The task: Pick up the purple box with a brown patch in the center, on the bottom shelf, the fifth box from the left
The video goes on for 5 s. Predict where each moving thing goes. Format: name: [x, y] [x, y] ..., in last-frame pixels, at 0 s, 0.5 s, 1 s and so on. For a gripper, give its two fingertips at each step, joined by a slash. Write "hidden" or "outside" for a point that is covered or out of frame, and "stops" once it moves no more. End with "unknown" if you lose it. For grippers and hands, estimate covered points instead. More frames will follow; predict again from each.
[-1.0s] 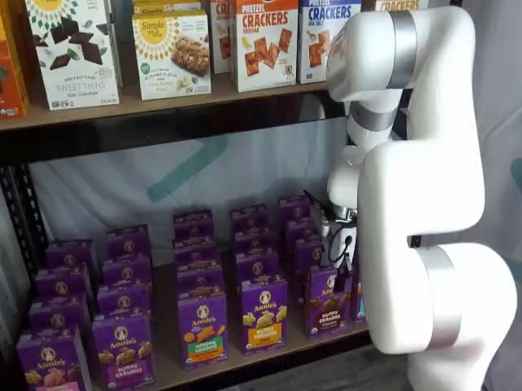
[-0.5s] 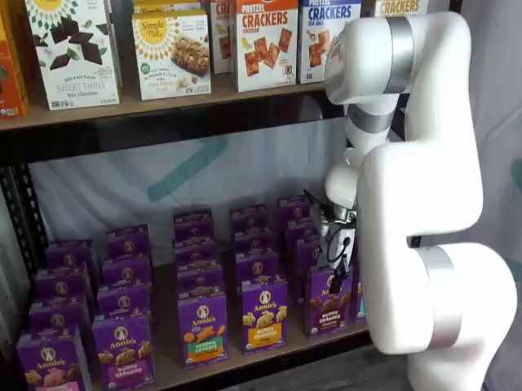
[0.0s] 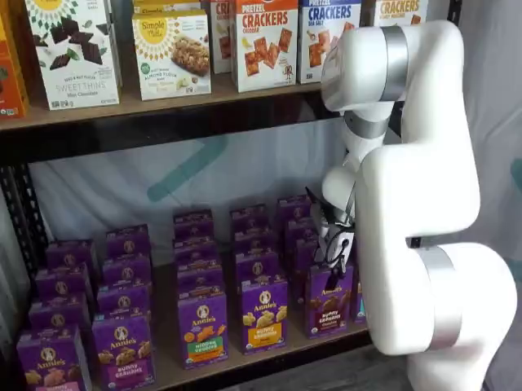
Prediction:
robot gripper: [329, 290]/[325, 276] [328, 288]/[324, 275] [331, 292]/[325, 277] [333, 296]/[326, 279] [333, 297]/[326, 281] [332, 296]/[327, 283] [331, 293]/[328, 285] stops

